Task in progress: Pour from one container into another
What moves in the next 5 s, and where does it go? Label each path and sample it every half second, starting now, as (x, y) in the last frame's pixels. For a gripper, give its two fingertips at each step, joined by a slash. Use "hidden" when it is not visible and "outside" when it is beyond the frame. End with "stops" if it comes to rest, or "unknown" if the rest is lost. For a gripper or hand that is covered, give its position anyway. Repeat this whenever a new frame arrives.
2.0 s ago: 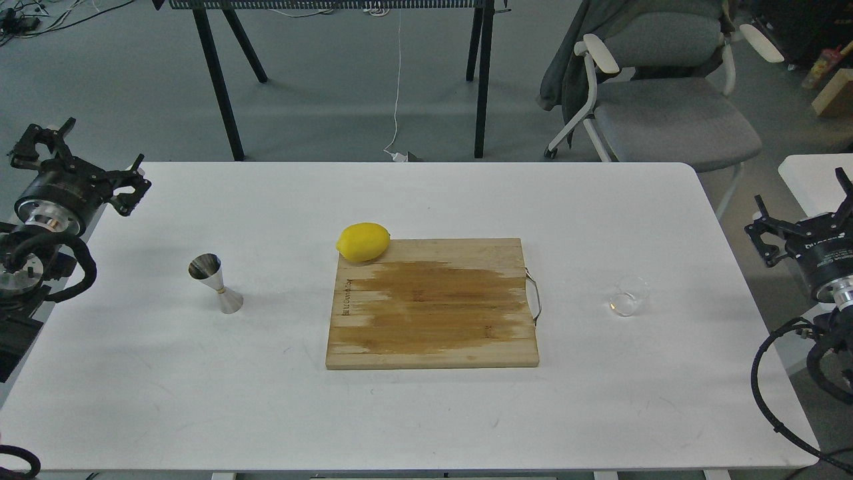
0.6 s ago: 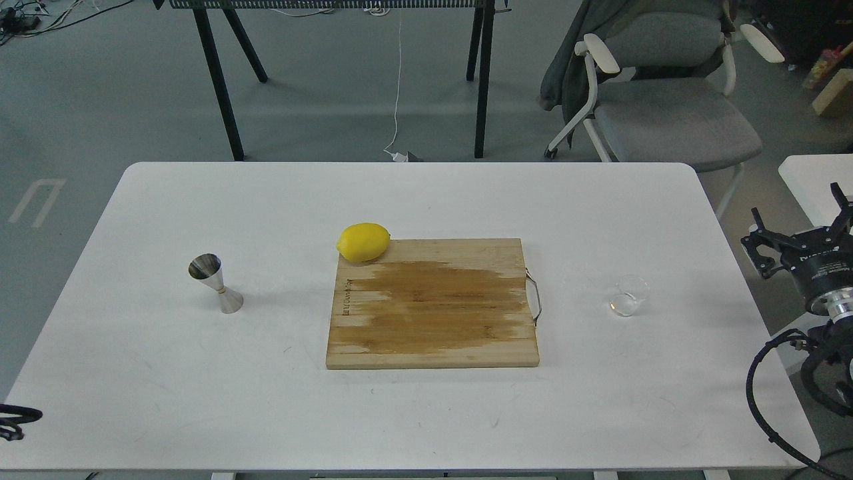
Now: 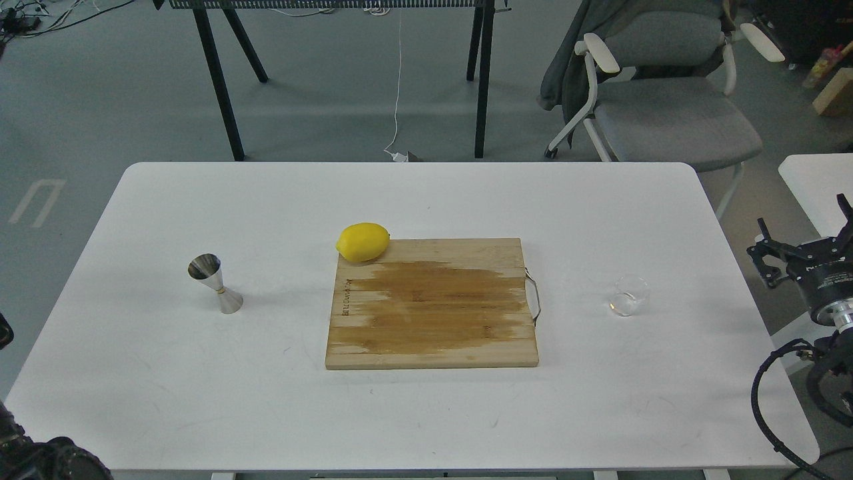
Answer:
robot's left gripper: outside (80, 167)/(24, 174) (116, 222)/(57, 219) (178, 261)/(123, 254) (210, 301)/(159, 296) (244, 295)/(197, 292) (248, 287)/(202, 285) (255, 272)/(211, 270) (249, 271)/(219, 269) (237, 268)/(226, 267) (229, 265)/(224, 265)
robot's right gripper: (842, 197)/(768, 217) (851, 213)/(777, 232) outside/(780, 241) outside/(780, 243) outside/(784, 246) outside/(785, 246) outside/(787, 246) outside/(791, 248) outside/(793, 252) stops

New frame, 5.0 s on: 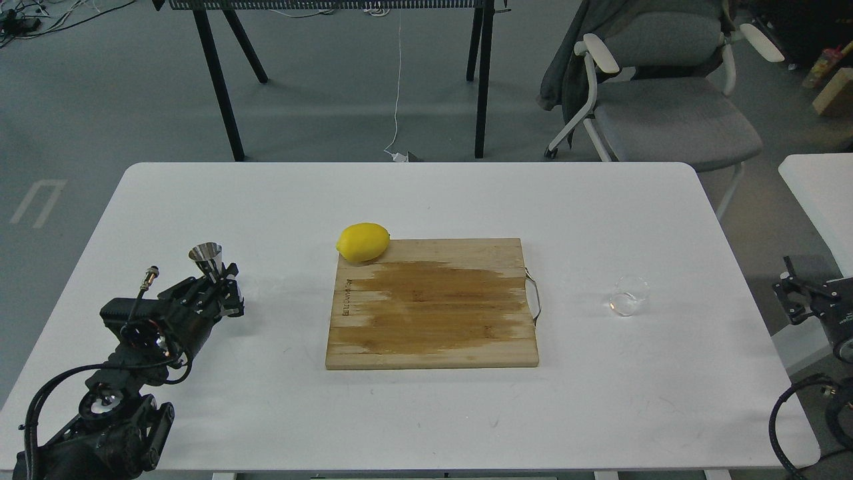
steel jigger: (217, 276) (200, 152) (264, 103) (316, 98) (352, 103) (345, 33) (420, 152) (446, 216) (420, 236) (405, 268) (404, 275)
robot's left gripper: (230, 266)/(224, 266) (215, 141)/(208, 140) (291, 38)/(284, 36) (338, 87)/(332, 85) (373, 96)/(367, 95) (355, 3)/(349, 4) (446, 147)/(440, 145) (472, 205)/(467, 201) (444, 222)/(440, 218) (426, 263)/(419, 258) (429, 266)/(418, 259)
robot's right gripper: outside/(794, 256) outside/(797, 262) outside/(797, 262) outside/(796, 273) outside/(800, 276) outside/(797, 278) outside/(793, 279) outside/(788, 280) (851, 267)/(780, 282) stops

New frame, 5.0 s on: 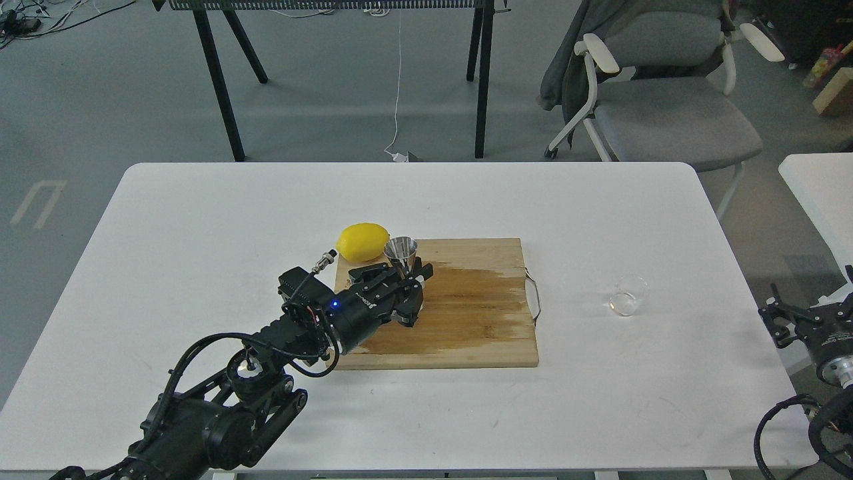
steel jigger: (404, 275) (404, 285) (405, 291) (407, 296) stops
robot's left gripper: (429, 266)/(418, 259) (429, 273)/(415, 264) (430, 276)/(413, 266) (433, 280)/(407, 264) (436, 287)/(399, 264) (435, 295)/(398, 272) (433, 305)/(396, 282) (426, 311)/(389, 289) (417, 320)/(380, 301) (372, 303)/(334, 286) (237, 272)/(197, 269)

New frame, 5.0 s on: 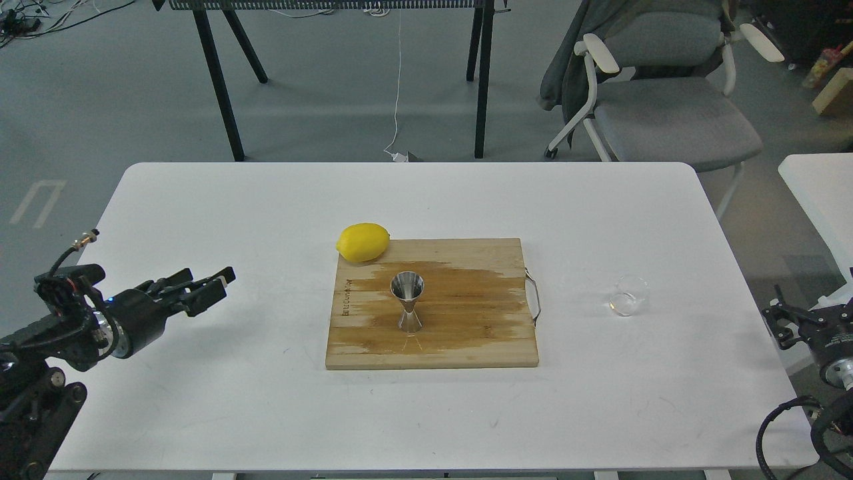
robot's left gripper: (234, 271)/(193, 269) (66, 125)/(49, 160) outside/(20, 131) (85, 112)/(145, 144) (80, 112)/(142, 141) (89, 132)/(149, 160) (90, 139)/(149, 167) (89, 142)/(148, 169) stops
robot's right gripper: outside/(783, 284) (848, 259)/(777, 274) (847, 245)/(776, 261) (828, 239)/(760, 257) (726, 218)/(670, 238) (699, 263)/(648, 268) (670, 289)/(620, 292) (656, 293)/(608, 297) (651, 295)/(609, 299) (650, 294)/(609, 297) (651, 289)/(612, 293)

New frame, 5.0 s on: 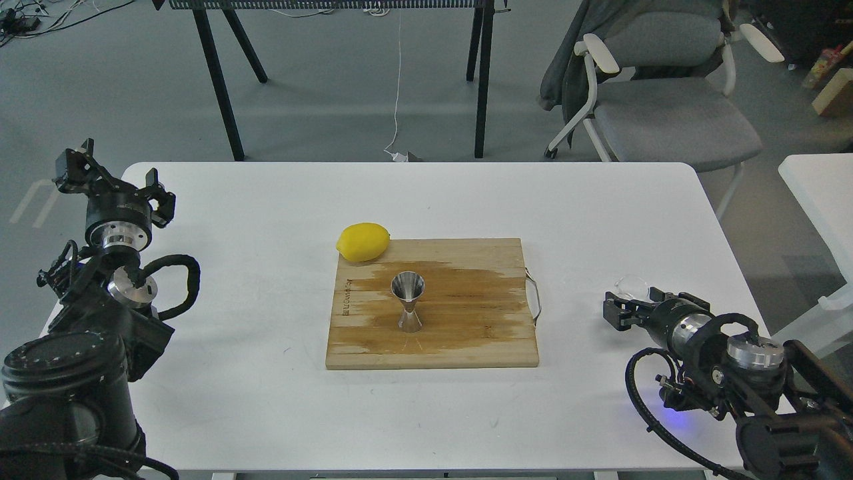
small clear glass cup: (628, 297) (632, 296) (634, 293) (634, 286) (619, 270) (537, 208) (464, 215) (432, 236) (416, 245) (411, 252) (407, 256)
robot's left gripper: (88, 146)/(147, 174) (89, 148)/(147, 175) (86, 150)/(145, 177) (87, 150)/(145, 177) (88, 151)/(146, 178) (93, 155)/(151, 181) (92, 154)/(150, 180) (102, 156)/(159, 182) stops
robot's right gripper: (651, 289)/(612, 292) (648, 287)/(616, 290) (645, 288)/(620, 291) (644, 287)/(622, 290) (639, 261)/(616, 267) (554, 181)/(532, 198) (462, 191)/(449, 216) (430, 212)/(425, 238) (410, 220)/(408, 245) (407, 226)/(409, 250) (400, 230)/(403, 254)

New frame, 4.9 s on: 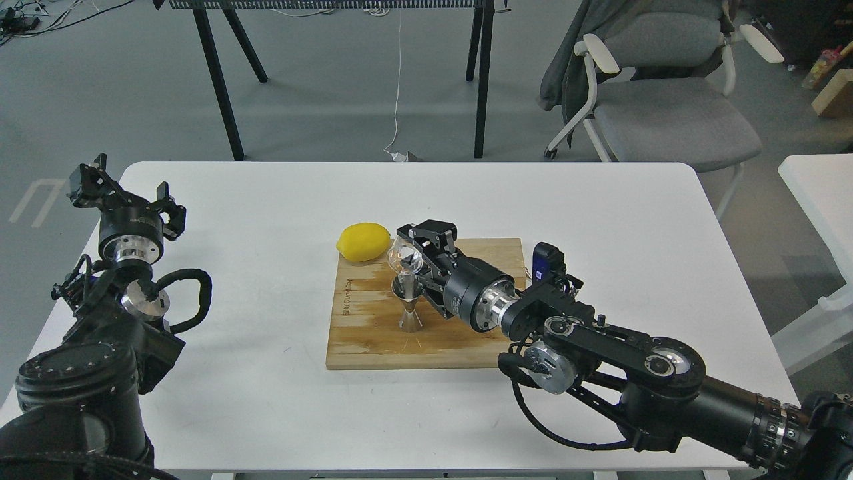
small clear glass cup: (407, 256) (407, 255) (412, 248) (408, 253) (404, 257) (408, 252) (406, 252) (405, 255) (403, 258) (409, 251) (414, 228)
robot's right gripper: (400, 231)/(403, 254) (399, 230)/(403, 253) (402, 228)/(408, 249) (397, 237)/(405, 258) (394, 241)/(404, 260) (397, 237)/(409, 255) (396, 238)/(408, 256) (392, 242)/(406, 258) (388, 246)/(403, 260) (390, 245)/(406, 258) (404, 209)/(416, 228)

